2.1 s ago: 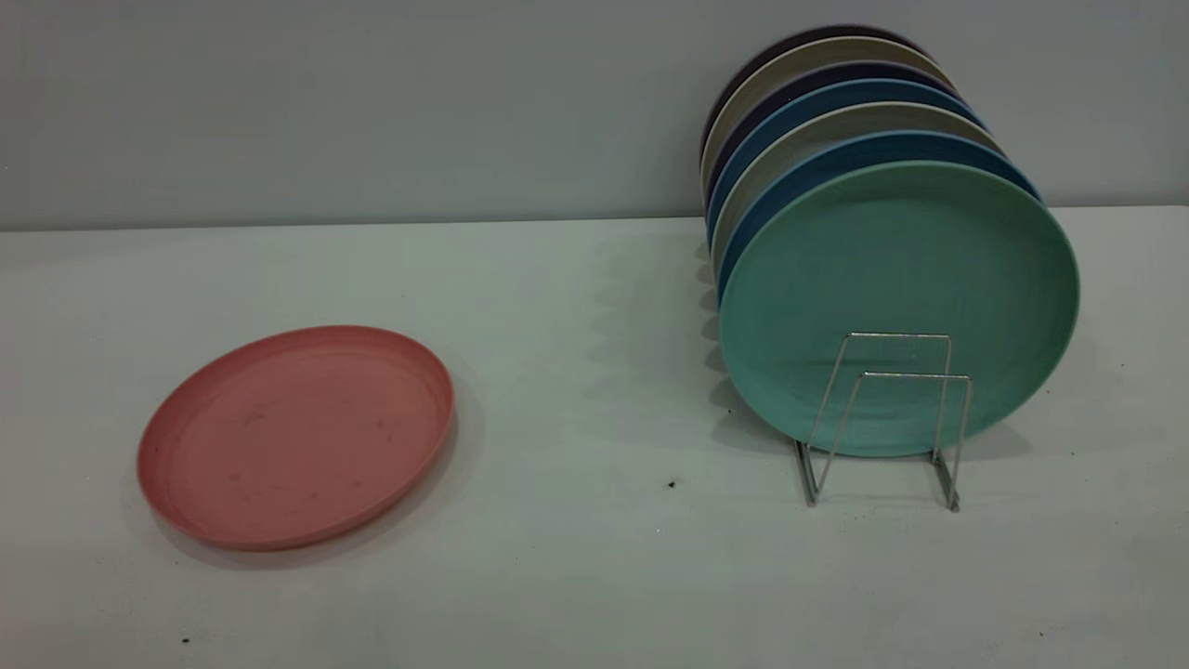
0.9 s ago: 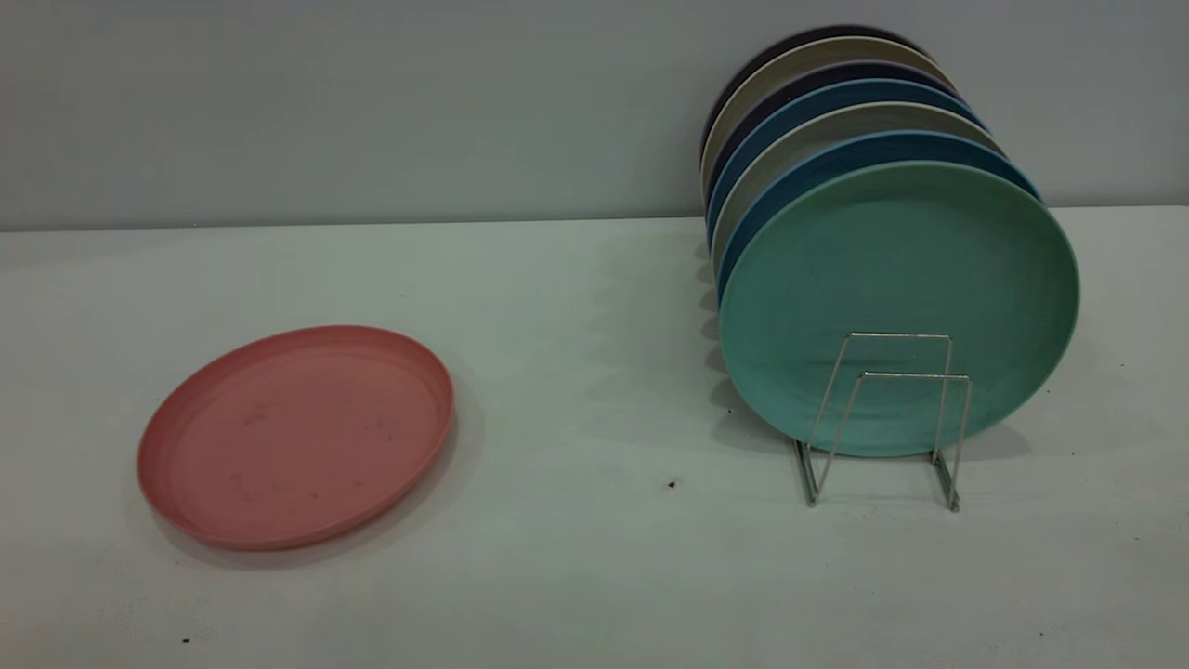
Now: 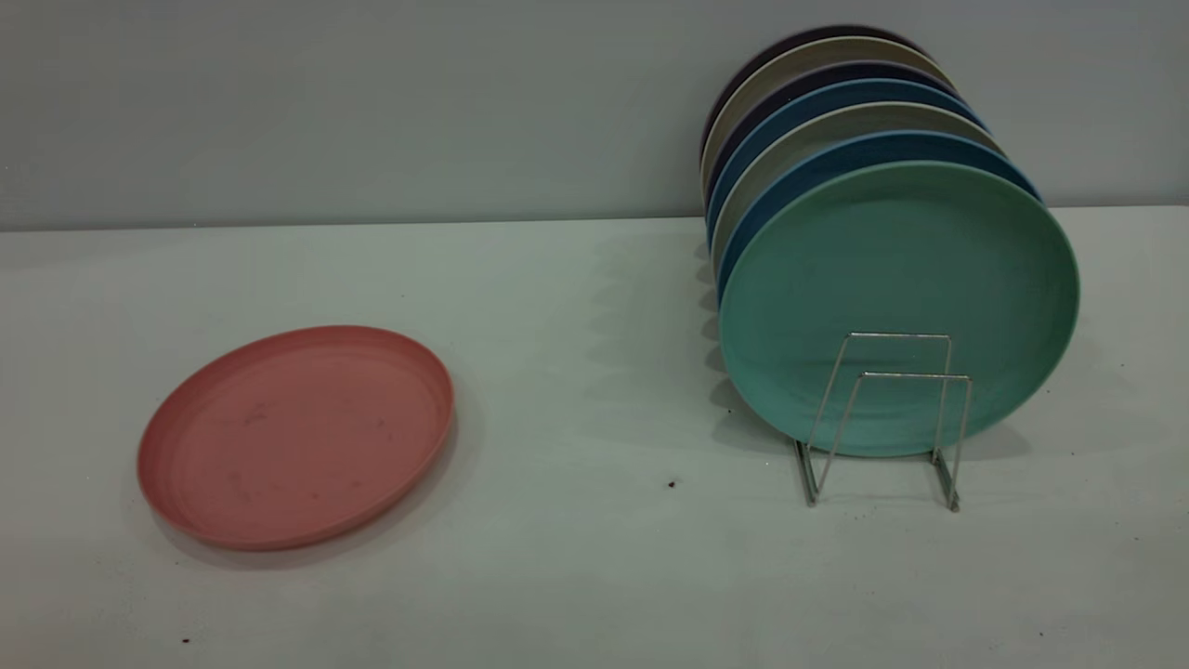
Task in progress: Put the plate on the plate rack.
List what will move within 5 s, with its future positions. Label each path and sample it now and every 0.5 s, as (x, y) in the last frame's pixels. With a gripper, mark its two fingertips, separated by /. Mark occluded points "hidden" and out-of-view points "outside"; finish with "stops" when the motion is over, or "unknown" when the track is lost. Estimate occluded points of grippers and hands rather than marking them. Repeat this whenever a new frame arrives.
pink plate: (297, 437) (297, 437) (297, 437) (297, 437) (297, 437) (297, 437) (297, 437) (301, 435) (315, 434) (340, 438) (349, 404)
robot's left gripper: outside outside outside outside outside/(80, 377) (25, 444)/(91, 400) (82, 490)/(142, 440) (122, 508)/(178, 458) (172, 522)/(223, 472) (196, 505)/(198, 503) (183, 409)/(184, 408)

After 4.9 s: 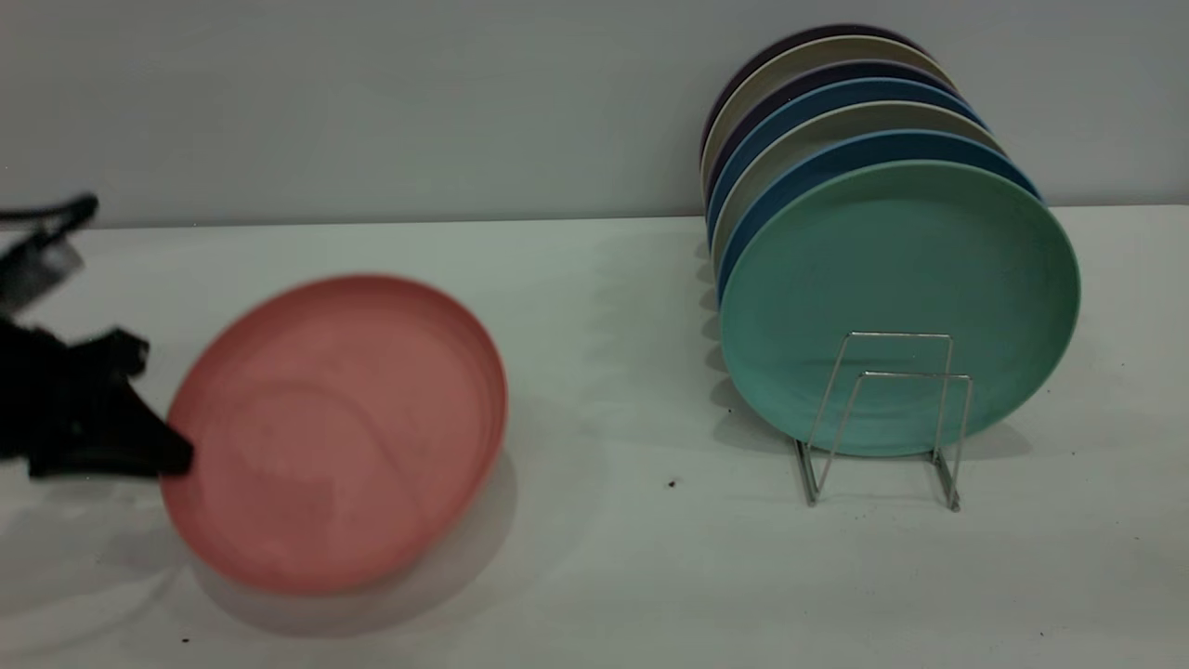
pink plate: (334, 435) (386, 321) (395, 273) (407, 275) (448, 303) (504, 328) (550, 350) (580, 359) (608, 374) (631, 426) (623, 427)
robot's left gripper: (181, 457)/(182, 456) (230, 306)/(232, 306) (231, 269)/(232, 268) (233, 277)/(234, 277) (288, 292)/(290, 291) (328, 300)/(330, 300) (366, 311)/(368, 311) (393, 320)/(394, 320) (413, 329)/(414, 329) (433, 401)/(434, 401) (454, 372)/(462, 369)
robot's right gripper: outside outside outside (1077, 200)/(1099, 247) (1055, 177)/(1077, 227) (925, 234)/(950, 280) (743, 364)/(786, 390) (740, 347)/(789, 367) (724, 379)/(768, 399) (727, 381)/(742, 390) (736, 388)/(746, 393)

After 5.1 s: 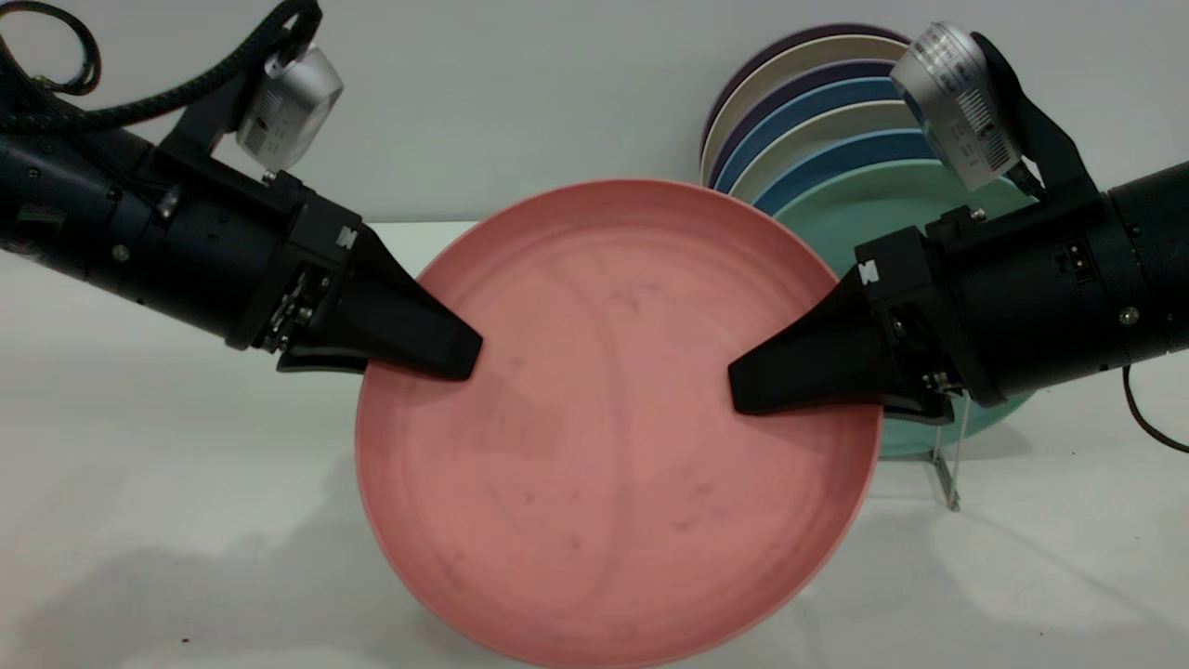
pink plate: (619, 424) (642, 456) (784, 392) (925, 288) (988, 255) (960, 186) (957, 152) (961, 153) (970, 169) (966, 175) (939, 177)
robot's left gripper: (456, 366)/(472, 359) (395, 291)/(438, 264) (283, 291)/(324, 258) (281, 292)/(322, 259) (278, 293)/(320, 261) (273, 292)/(317, 262) stops
robot's right gripper: (740, 390)/(749, 395) (755, 415)/(763, 417) (887, 346)/(894, 345) (1020, 201)/(1027, 191) (1075, 172)/(1080, 159) (1042, 107)/(1046, 94) (1041, 63)/(1045, 50) (1043, 64)/(1047, 50) (1045, 86)/(1050, 72) (1045, 90)/(1050, 77) (1008, 84)/(1012, 70)

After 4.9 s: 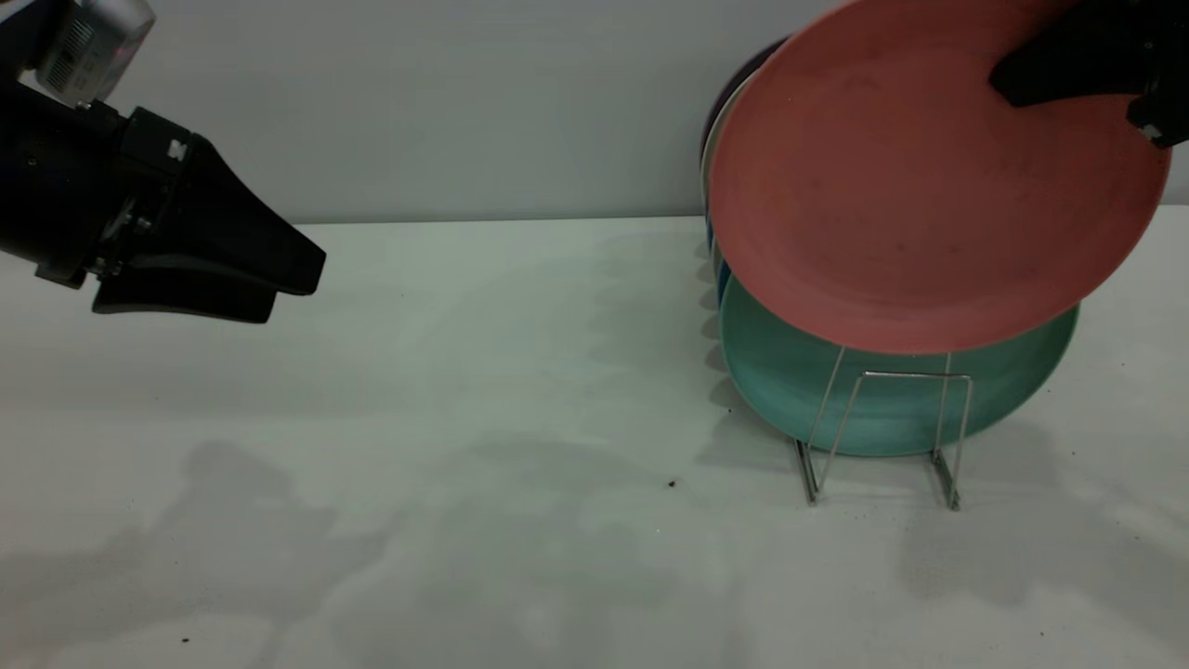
pink plate: (940, 167) (934, 225) (918, 274) (917, 333) (918, 346) stops
robot's left gripper: (273, 300)/(316, 271) (273, 300)/(316, 271) (273, 301)/(316, 271) (269, 301)/(314, 270) (185, 312)/(248, 284) outside outside outside outside outside outside
robot's right gripper: (1008, 82)/(1011, 68) (994, 146)/(997, 133) (984, 155)/(989, 135) (972, 169)/(993, 129) (1036, 212)/(1080, 212) outside outside outside outside outside outside

